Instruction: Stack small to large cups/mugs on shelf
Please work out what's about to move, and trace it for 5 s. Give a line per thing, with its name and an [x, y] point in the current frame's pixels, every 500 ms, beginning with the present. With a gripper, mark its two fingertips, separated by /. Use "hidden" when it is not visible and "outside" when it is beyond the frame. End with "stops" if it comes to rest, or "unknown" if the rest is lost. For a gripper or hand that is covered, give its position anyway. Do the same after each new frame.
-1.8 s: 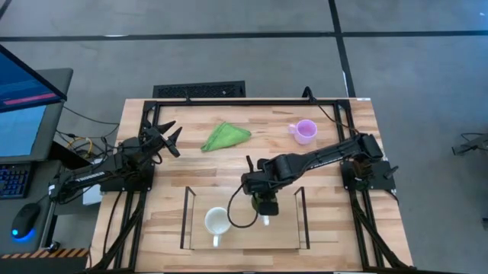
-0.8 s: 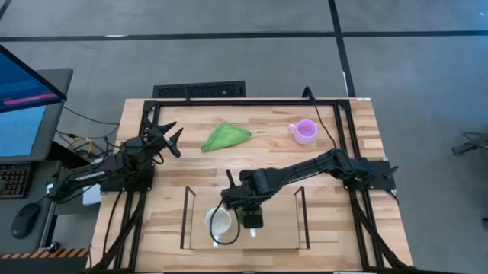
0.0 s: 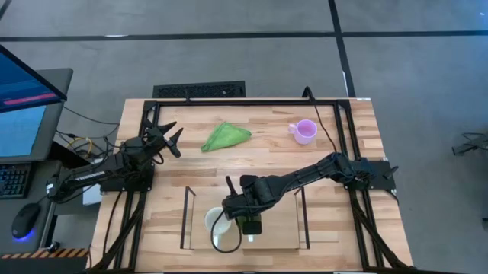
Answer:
robot's right gripper: [246, 208]/[246, 207] [246, 211]/[246, 210] [246, 215]/[246, 211] [247, 215]/[247, 210] [247, 214]/[247, 210] [247, 216]/[248, 207] [247, 216]/[248, 205] [248, 217]/[250, 205] [249, 207]/[251, 196] [259, 158]/[261, 145] [296, 104]/[300, 93]

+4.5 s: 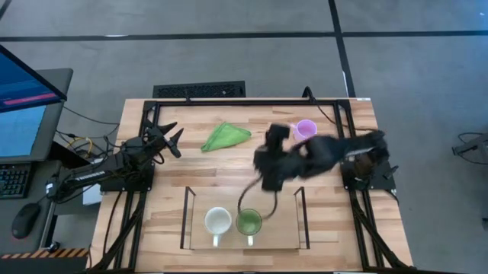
robot's right gripper: [259, 158]/[261, 145] [296, 104]/[300, 93] [322, 89]/[330, 82] [322, 112]/[331, 109] [313, 122]/[321, 119] [316, 123]/[325, 121] [314, 129]/[322, 127] [311, 130]/[319, 129] [311, 129]/[320, 128] [313, 135]/[319, 134] [312, 133]/[313, 133]

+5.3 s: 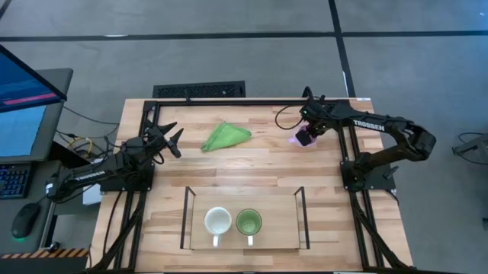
purple mug: [304, 135] [297, 135] [293, 158] [289, 182] [284, 205] [284, 218] [285, 223] stops
robot's right gripper: [309, 132]/[309, 132] [300, 130]/[300, 130] [297, 146]/[297, 146] [285, 167]/[285, 167] [281, 190]/[281, 190] [279, 202]/[279, 202] [280, 210]/[280, 210] [277, 213]/[277, 213] stops

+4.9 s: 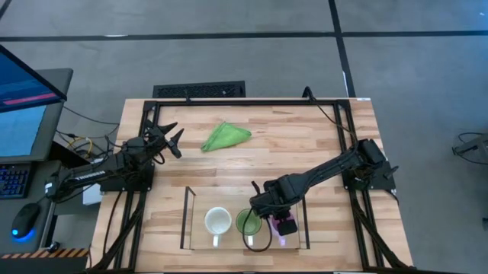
robot's right gripper: [277, 215]/[277, 213] [277, 215]/[276, 212] [278, 216]/[276, 211] [279, 214]/[277, 209] [281, 211]/[280, 205] [278, 166]/[276, 159] [292, 110]/[292, 102] [313, 80]/[316, 73] [325, 97]/[329, 91] [331, 110]/[335, 106] [331, 109]/[335, 105]

